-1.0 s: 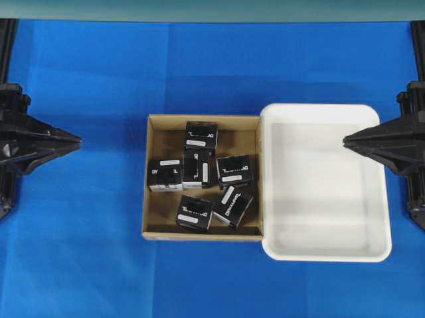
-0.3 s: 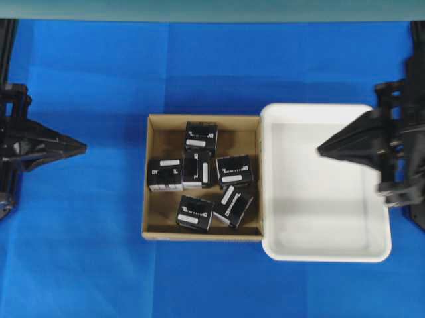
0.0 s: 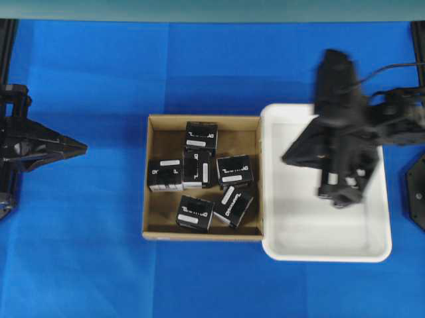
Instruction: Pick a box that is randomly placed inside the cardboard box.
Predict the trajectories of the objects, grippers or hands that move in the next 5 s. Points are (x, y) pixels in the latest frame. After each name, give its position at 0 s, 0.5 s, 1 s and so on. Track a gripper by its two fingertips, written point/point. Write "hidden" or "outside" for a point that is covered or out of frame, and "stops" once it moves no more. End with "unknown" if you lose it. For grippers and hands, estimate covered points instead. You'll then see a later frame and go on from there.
small black box: (234, 171) (234, 171) (234, 171) (234, 171) (234, 171) (234, 170) (246, 156) (267, 133) (286, 117) (298, 127) (295, 132)
robot's right gripper: (286, 161)/(286, 161) (244, 163)/(244, 162) (230, 161)/(229, 155) (236, 179)/(231, 135) (240, 187)/(235, 145) (233, 190)/(229, 149) (225, 182)/(222, 157) (249, 136)/(251, 109) (287, 133)/(288, 107) (295, 142)/(295, 119) (291, 146)/(291, 122)

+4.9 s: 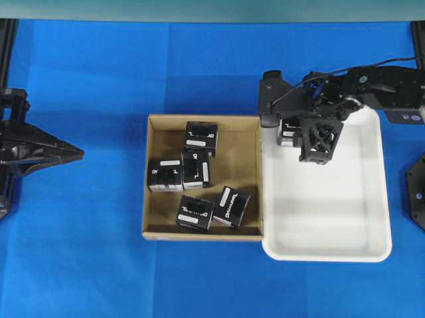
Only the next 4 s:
robot's right gripper: (292, 146)/(293, 122) (289, 155)/(290, 117) (283, 149)/(287, 109) (280, 129)/(289, 82) (270, 144)/(277, 94) (256, 142)/(263, 90) (262, 155)/(266, 98) (298, 155)/(299, 95) (306, 156)/(306, 96)

